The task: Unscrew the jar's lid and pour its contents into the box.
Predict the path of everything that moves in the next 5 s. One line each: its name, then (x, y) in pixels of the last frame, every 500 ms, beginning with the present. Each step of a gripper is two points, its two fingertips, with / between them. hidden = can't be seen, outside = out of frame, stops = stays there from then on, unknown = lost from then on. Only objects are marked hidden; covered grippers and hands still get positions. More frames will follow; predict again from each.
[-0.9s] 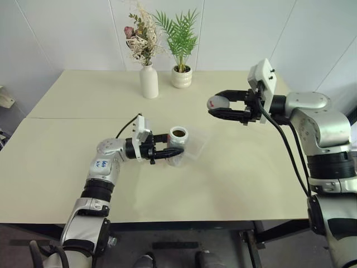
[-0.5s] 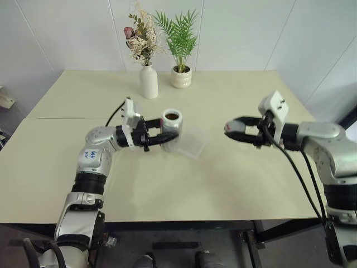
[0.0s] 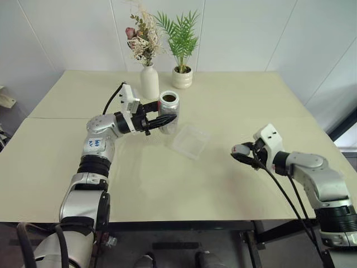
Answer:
silver jar with red stripe: (168, 112) (177, 108) (180, 106) (184, 105) (188, 104) (192, 110) (198, 109) (200, 110) (191, 79) (150, 97) (149, 124)
white round jar lid: (241, 151) (241, 159) (241, 159) (243, 160) (245, 161) (245, 161) (245, 161) (245, 161) (245, 161) (242, 160) (242, 160)
small brown capsule: hidden hidden hidden hidden hidden hidden (201, 138) (191, 147) stops
left gripper: (177, 116)/(170, 104) (186, 111)/(180, 99) (188, 111)/(183, 97) (193, 105)/(187, 102) (197, 100)/(191, 107) (202, 107)/(192, 112) (210, 111)/(197, 111) (211, 114)/(201, 110) (195, 69)/(193, 83) (159, 97)/(146, 95) (157, 121)/(143, 119)
right gripper: (231, 154)/(239, 145) (231, 160)/(242, 152) (229, 148)/(246, 136) (232, 149)/(250, 133) (235, 149)/(255, 130) (239, 157)/(259, 136) (241, 152)/(262, 132) (240, 149)/(261, 128) (241, 149)/(261, 127) (233, 152)/(248, 128) (234, 158)/(244, 132)

